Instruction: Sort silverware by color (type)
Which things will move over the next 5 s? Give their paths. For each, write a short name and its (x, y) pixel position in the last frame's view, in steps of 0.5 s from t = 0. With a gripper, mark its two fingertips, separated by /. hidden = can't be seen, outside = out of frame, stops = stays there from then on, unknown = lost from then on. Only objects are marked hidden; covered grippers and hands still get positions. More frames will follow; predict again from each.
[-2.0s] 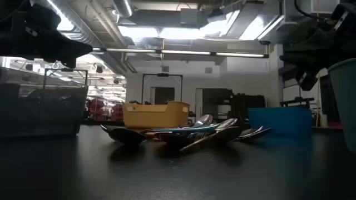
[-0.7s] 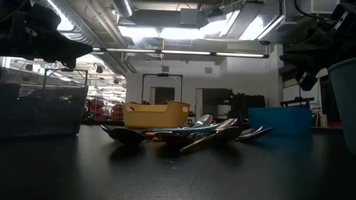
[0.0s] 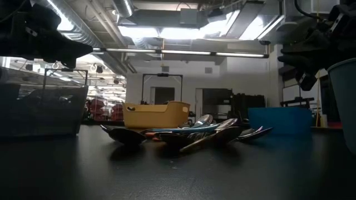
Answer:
left gripper: (92, 49)/(92, 47) (92, 49)/(92, 47) (92, 49)/(92, 47) (92, 49)/(92, 47) (92, 49)/(92, 47) (92, 47)/(92, 45) (94, 43)/(93, 40) stops
right gripper: (277, 59)/(280, 51) (273, 62)/(275, 55) (275, 34)/(281, 19) (243, 43)/(248, 30) (211, 51)/(214, 41) (192, 56)/(194, 47) (181, 58)/(183, 49) (168, 64)/(170, 55) (158, 76)/(159, 67) (166, 105)/(165, 102) (169, 114)/(165, 108)

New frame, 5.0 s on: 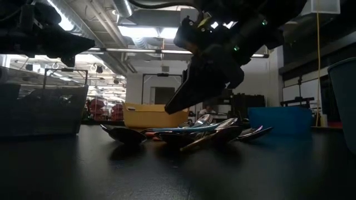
silver spoon with blue handle: (155, 130) (155, 130) (156, 130) (158, 130) (160, 130) (162, 131) (161, 131) (161, 129) (156, 117) (172, 93) (222, 72)
large dark metal spoon: (190, 135) (190, 135) (190, 135) (190, 135) (190, 135) (190, 135) (189, 135) (182, 136) stops
right gripper: (169, 114)/(165, 108) (168, 124)/(164, 119) (168, 129)/(165, 125) (169, 129)/(165, 125) (170, 129)/(166, 126) (175, 132)/(171, 129) (174, 132)/(171, 129) (171, 132)/(169, 129) (167, 119)/(165, 117) (183, 95)/(181, 93) (231, 74)/(229, 72)

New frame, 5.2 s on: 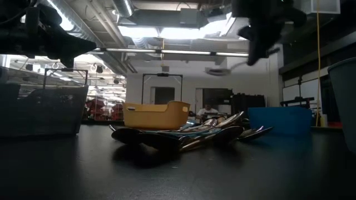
silver spoon with blue handle: (243, 63) (257, 80) (272, 98) (281, 108) hidden hidden hidden hidden hidden hidden hidden
left gripper: (96, 47)/(95, 44) (96, 47)/(95, 44) (96, 47)/(95, 44) (96, 47)/(95, 44) (96, 47)/(95, 44) (96, 47)/(95, 44) (96, 47)/(95, 44) (96, 47)/(95, 44) (94, 37)/(94, 34) (91, 12)/(90, 9) (112, 2)/(110, 0)
right gripper: (250, 65)/(248, 63) (265, 80)/(265, 79) (280, 94)/(281, 94) (288, 107)/(290, 107) (284, 113)/(287, 113) (281, 113)/(285, 113) (278, 113)/(284, 113) (276, 113)/(284, 113) stops

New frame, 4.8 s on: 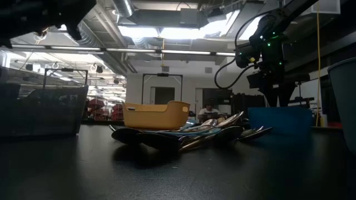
spoon with light blue handle: (178, 133) (178, 133) (178, 133) (178, 133) (176, 133) (174, 133) (171, 130) (201, 78) (201, 64) (203, 58) (204, 57)
dark spoon with gold handle: (142, 136) (142, 136) (142, 136) (142, 136) (137, 135) (131, 134) stops
left gripper: (96, 3)/(94, 0) (137, 0)/(135, 0) (174, 48)/(177, 44) (158, 110)/(167, 108) (152, 123)/(160, 121) (146, 135)/(154, 133) (156, 131)/(160, 129) (206, 80)/(209, 78) (207, 65)/(210, 62) (208, 58)/(211, 56) (208, 57)/(211, 55)
right gripper: (274, 113)/(283, 113) (273, 113)/(282, 113) (271, 113)/(280, 113) (271, 113)/(280, 113) (269, 113)/(278, 113) (267, 113)/(276, 113) (271, 100)/(279, 101) (271, 72)/(274, 73) (254, 63)/(250, 57) (234, 47)/(230, 38) (221, 47)/(217, 38)

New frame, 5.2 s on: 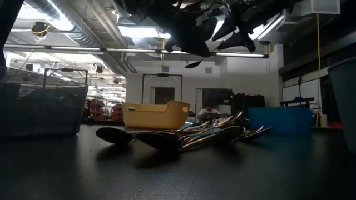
spoon with light blue handle: (204, 57) (204, 58) (205, 63) (223, 68) (255, 77) (273, 95) (275, 104) (276, 107) (277, 107) hidden hidden
left gripper: (208, 57)/(211, 54) (208, 57)/(211, 54) (209, 57)/(213, 54) (210, 56)/(217, 53) (211, 56)/(219, 52) (211, 56)/(219, 52) (211, 56)/(219, 52) (211, 56)/(219, 52) (209, 58)/(218, 55) (208, 60)/(217, 57) (204, 67)/(212, 64)
right gripper: (216, 49)/(212, 40) (215, 48)/(213, 44) (215, 47)/(213, 44) (229, 49)/(227, 47) (256, 60)/(253, 58) (270, 79)/(268, 77) (273, 88)/(270, 86) (276, 91)/(271, 89) (281, 89)/(273, 88) (282, 85)/(275, 84) (282, 83)/(275, 82)

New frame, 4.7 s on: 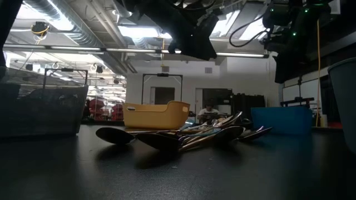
copper spoon with teal handle: (177, 135) (177, 135) (177, 135) (177, 135) (177, 135) (176, 135) (175, 134) (170, 111) (199, 91) (228, 71) (234, 54)
left gripper: (208, 60)/(216, 57) (201, 72)/(210, 69) (190, 80)/(200, 76) (180, 104)/(192, 100) (178, 127)/(190, 124) (180, 132)/(187, 130) (181, 133)/(186, 131) (190, 113)/(193, 111) (211, 89)/(214, 87) (233, 65)/(236, 62) (239, 48)/(242, 45)
right gripper: (282, 83)/(275, 82) (282, 83)/(275, 82) (281, 83)/(275, 82) (281, 83)/(274, 82) (281, 83)/(274, 82) (281, 83)/(274, 82) (281, 83)/(274, 82) (281, 83)/(274, 82) (266, 73)/(261, 69) (250, 63)/(249, 56) (246, 51)/(246, 40)

